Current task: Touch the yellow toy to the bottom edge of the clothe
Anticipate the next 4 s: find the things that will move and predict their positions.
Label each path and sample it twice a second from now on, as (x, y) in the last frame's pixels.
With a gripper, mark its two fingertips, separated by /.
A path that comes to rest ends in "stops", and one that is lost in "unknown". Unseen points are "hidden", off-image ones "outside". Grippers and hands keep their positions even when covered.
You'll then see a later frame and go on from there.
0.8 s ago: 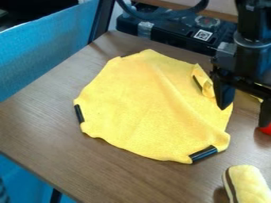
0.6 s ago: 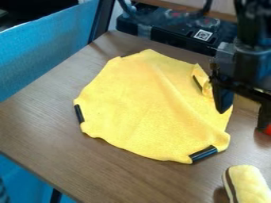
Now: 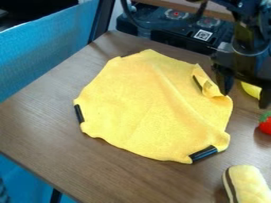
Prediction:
yellow toy banana: (253, 85) (253, 85) (253, 85) (253, 85) (253, 85) (241, 86) (225, 92) (203, 106) (181, 120)
black robot gripper: (225, 95)/(263, 108) (233, 76)/(265, 82) (251, 74)/(269, 80) (243, 75)/(269, 80) (237, 77)/(267, 81) (228, 85)/(252, 87) (215, 96)/(235, 98) (194, 109)/(213, 114) (172, 122)/(191, 130)

